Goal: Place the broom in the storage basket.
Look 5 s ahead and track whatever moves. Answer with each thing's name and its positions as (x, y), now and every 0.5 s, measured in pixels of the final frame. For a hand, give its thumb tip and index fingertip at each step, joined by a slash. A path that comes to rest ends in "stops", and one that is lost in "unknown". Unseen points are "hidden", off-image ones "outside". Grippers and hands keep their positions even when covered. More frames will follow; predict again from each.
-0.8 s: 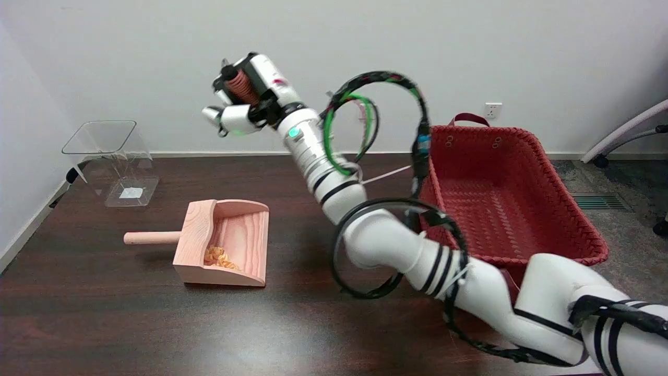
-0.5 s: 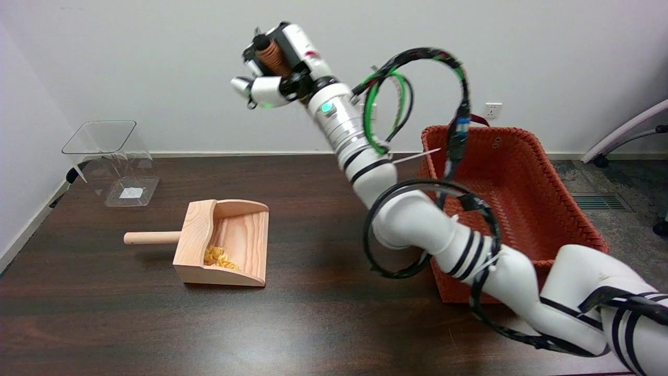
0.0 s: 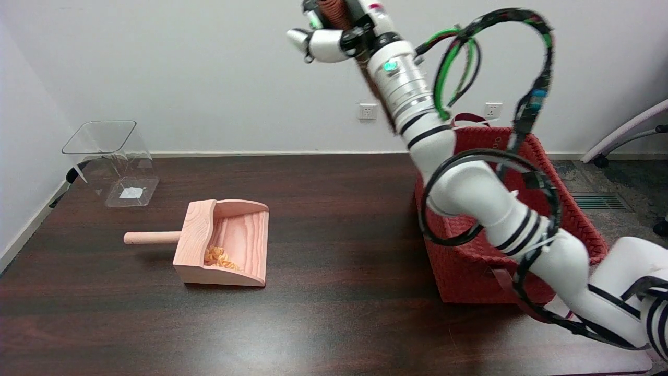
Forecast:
small brown broom: (362, 64) (427, 59) (443, 87) (458, 116) (474, 145) (458, 163) (451, 176) (450, 182) stops
white five-fingered robot hand: (288, 34)/(310, 17) (356, 24)/(381, 12) (374, 52)/(399, 39) (393, 79)/(416, 66) (411, 107)/(434, 93) (400, 123)/(421, 111) (394, 136)/(415, 124) (397, 140)/(414, 129) (400, 139)/(417, 113) (400, 137)/(422, 87) (407, 118)/(436, 62)

